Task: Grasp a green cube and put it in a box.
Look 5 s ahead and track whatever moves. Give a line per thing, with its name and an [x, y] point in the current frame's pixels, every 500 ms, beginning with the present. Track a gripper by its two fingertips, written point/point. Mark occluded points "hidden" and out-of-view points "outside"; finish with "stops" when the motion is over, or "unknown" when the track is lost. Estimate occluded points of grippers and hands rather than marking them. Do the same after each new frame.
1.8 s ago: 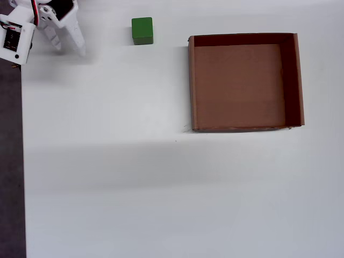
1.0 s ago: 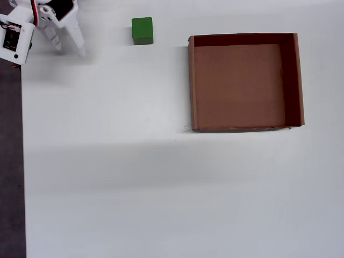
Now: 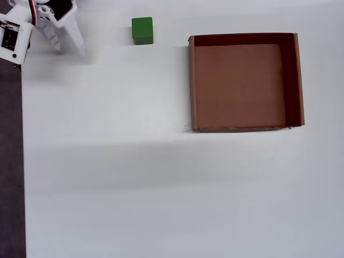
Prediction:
gripper: [55, 45]/[62, 51] [81, 55]/[92, 57] [99, 54]/[111, 54] [102, 34]/[114, 36] [115, 29]/[126, 33] [118, 29]/[133, 34] [122, 28]/[137, 32] [129, 32]/[144, 35] [127, 29]/[141, 32] [127, 29]/[137, 32] [127, 29]/[136, 31]

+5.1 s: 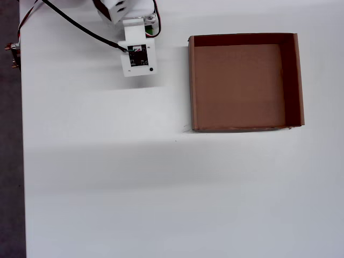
green cube: [142, 30] [141, 29] [141, 26] [166, 25] [191, 24] [205, 41] [212, 58] [215, 57] [217, 56] stops
gripper: [127, 29]/[135, 31] [128, 29]/[134, 31] [127, 25]/[133, 27] [145, 27]/[152, 28] [178, 28]/[186, 29] [198, 46]/[206, 46] [201, 61]/[208, 62] [207, 60]/[214, 60] [209, 58]/[217, 58] [209, 58]/[220, 59] [198, 54]/[209, 55]

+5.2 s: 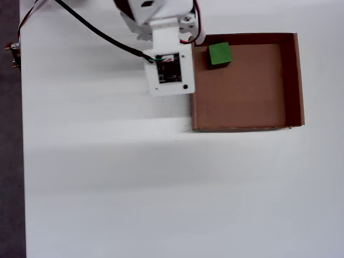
gripper: [173, 50]/[184, 52] [111, 40]/[121, 45] [86, 40]/[93, 46] [56, 47]/[60, 58] [51, 46]/[55, 57] [58, 49]/[62, 59] stops

